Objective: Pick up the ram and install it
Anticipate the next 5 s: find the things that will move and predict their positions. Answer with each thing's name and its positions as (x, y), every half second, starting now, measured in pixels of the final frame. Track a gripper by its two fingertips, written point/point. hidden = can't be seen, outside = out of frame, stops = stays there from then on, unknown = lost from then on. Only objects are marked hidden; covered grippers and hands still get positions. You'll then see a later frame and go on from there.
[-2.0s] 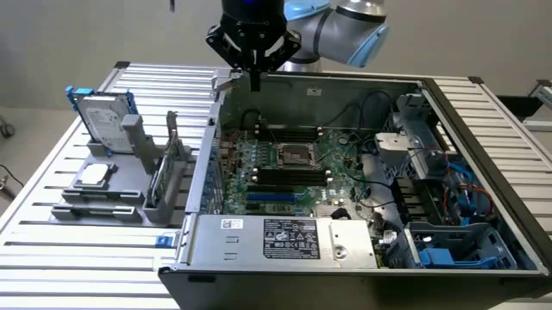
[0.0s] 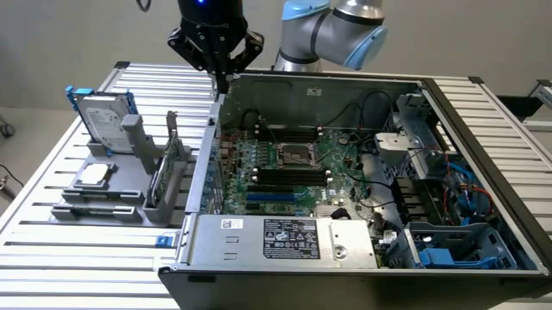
green RAM stick: (95, 211) (95, 211) (95, 211) (95, 211) (95, 211) (95, 211) (95, 211) (95, 211) (93, 208) (85, 195) (91, 205)
gripper: (223, 88)/(222, 88) (208, 91)/(208, 91) (193, 93)/(193, 93) (179, 95)/(178, 95) (165, 98)/(164, 98) (153, 100)/(153, 100) (145, 102)/(144, 102) (137, 104)/(137, 104) (129, 107)/(128, 107) stops

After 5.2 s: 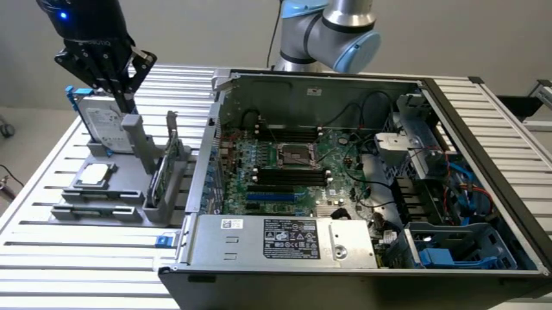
gripper: (128, 108)/(128, 108) (127, 108)/(127, 108) (126, 108)/(126, 108) (122, 109)/(121, 109) (114, 111)/(113, 111) (105, 115)/(105, 115) (97, 120)/(97, 120) (91, 125)/(91, 125) (86, 131)/(86, 131) (82, 137)/(82, 137) (80, 140)/(80, 140)

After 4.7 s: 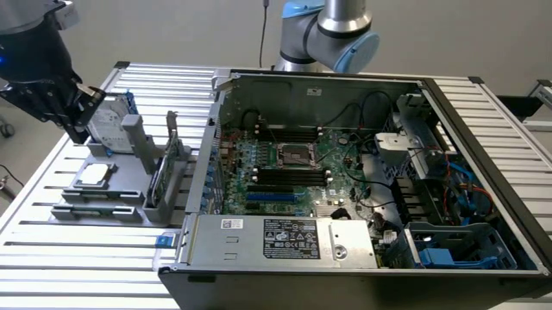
gripper: (81, 138)/(81, 138) (80, 140)/(80, 140) (80, 140)/(79, 140) (78, 141)/(78, 141) (76, 143)/(75, 143) (74, 145)/(74, 145) (74, 145)/(74, 145) (74, 145)/(74, 145) (73, 145)/(73, 145) (73, 147)/(73, 147) (75, 149)/(74, 149)

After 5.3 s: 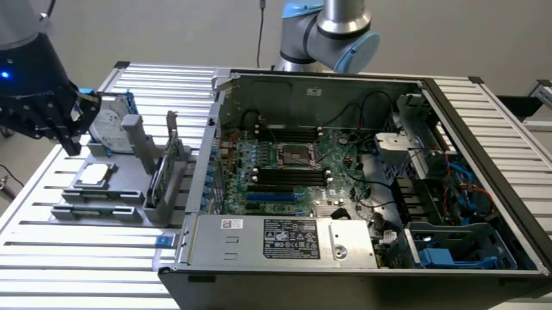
gripper: (75, 151)/(75, 151) (76, 153)/(76, 153) (78, 156)/(77, 156) (79, 158)/(79, 158) (80, 160)/(80, 161) (81, 162)/(81, 163) (82, 164)/(82, 165) (83, 166)/(83, 166) (84, 168)/(84, 168) stops

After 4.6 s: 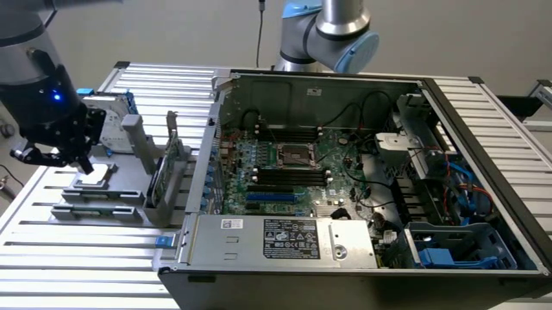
gripper: (86, 170)/(85, 170) (87, 172)/(87, 172) (88, 173)/(88, 173) (89, 174)/(88, 175) (89, 175)/(89, 175) (88, 176)/(88, 176) (79, 179)/(79, 180) (78, 183)/(77, 183) (81, 181)/(75, 190) (83, 183)/(76, 196) (85, 187)/(77, 200)

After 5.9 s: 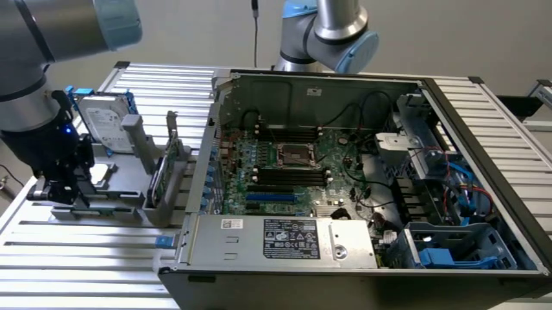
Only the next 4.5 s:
gripper: (89, 193)/(82, 205) (91, 196)/(85, 208) (93, 198)/(87, 211) (95, 201)/(89, 214) (96, 204)/(91, 217) stops

